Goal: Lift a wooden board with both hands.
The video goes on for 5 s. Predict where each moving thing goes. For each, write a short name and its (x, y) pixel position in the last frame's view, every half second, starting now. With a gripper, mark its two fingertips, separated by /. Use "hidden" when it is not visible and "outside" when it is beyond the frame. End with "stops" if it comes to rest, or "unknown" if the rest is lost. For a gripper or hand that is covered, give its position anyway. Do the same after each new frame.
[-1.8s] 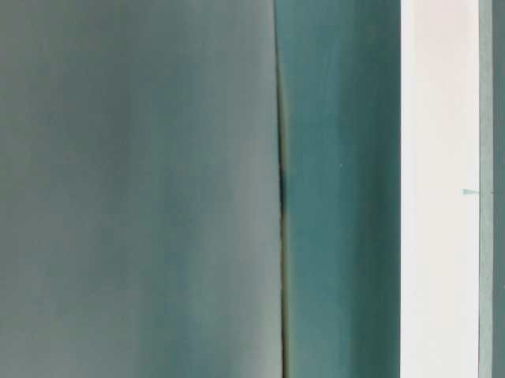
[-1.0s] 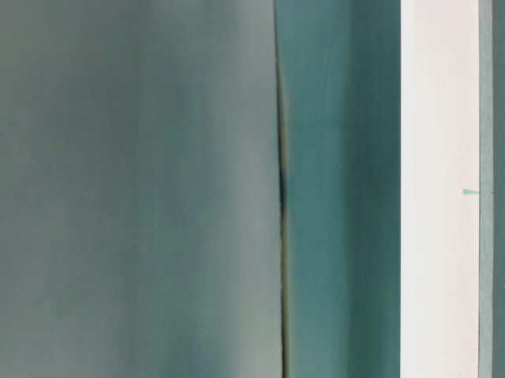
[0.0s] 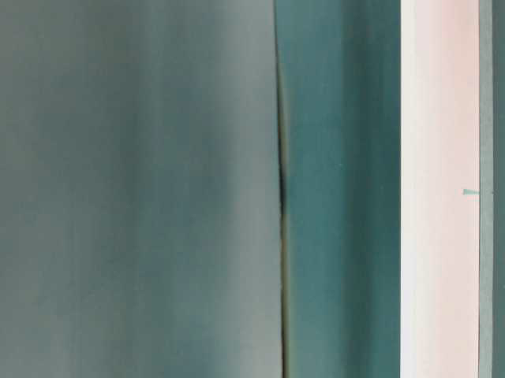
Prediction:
white wooden board: (440, 191) (440, 191) (440, 191) (440, 191) (440, 191) (440, 191) (427, 190) (355, 192) (236, 198) hidden hidden
right gripper: outside outside outside outside (450, 4)/(464, 0) (452, 1)/(459, 0) (441, 0)/(446, 0) (367, 0)/(372, 0) (254, 0)/(259, 0) outside outside
left gripper: outside outside outside outside (447, 376)/(461, 376) (450, 376)/(458, 376) (439, 376)/(444, 376) outside outside outside outside

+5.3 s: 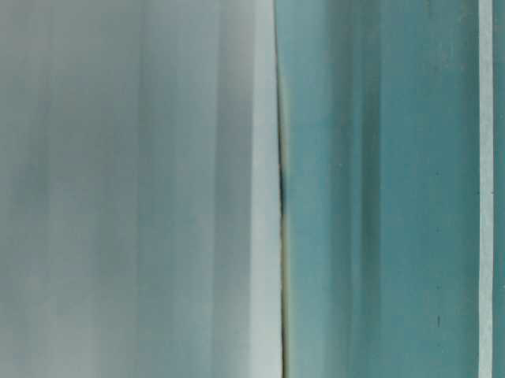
white wooden board: hidden hidden hidden (25, 190) (137, 189) (268, 195) (364, 193) (403, 192) (427, 192) (442, 189) (443, 189)
right gripper: outside outside outside outside (157, 0)/(162, 0) (288, 2)/(293, 0) (382, 2)/(386, 0) (413, 1)/(417, 0) (437, 1)/(442, 0) (456, 0)/(461, 0) (455, 1)/(463, 0)

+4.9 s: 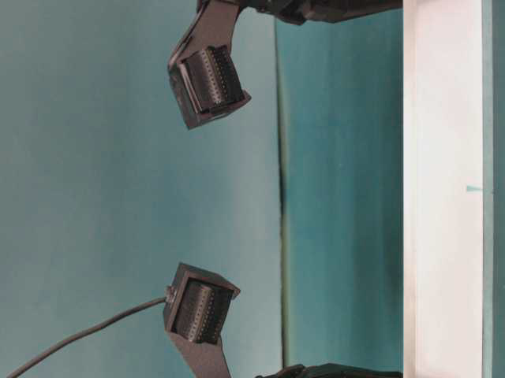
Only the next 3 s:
right gripper: (456, 0)/(462, 0) (452, 3)/(466, 0) (390, 16)/(420, 1) (302, 31)/(339, 7) (101, 20)/(116, 14) outside outside
left gripper: (455, 376)/(462, 376) (454, 376)/(461, 376) (382, 373)/(397, 376) (286, 370)/(305, 376) (82, 365)/(90, 372) outside outside

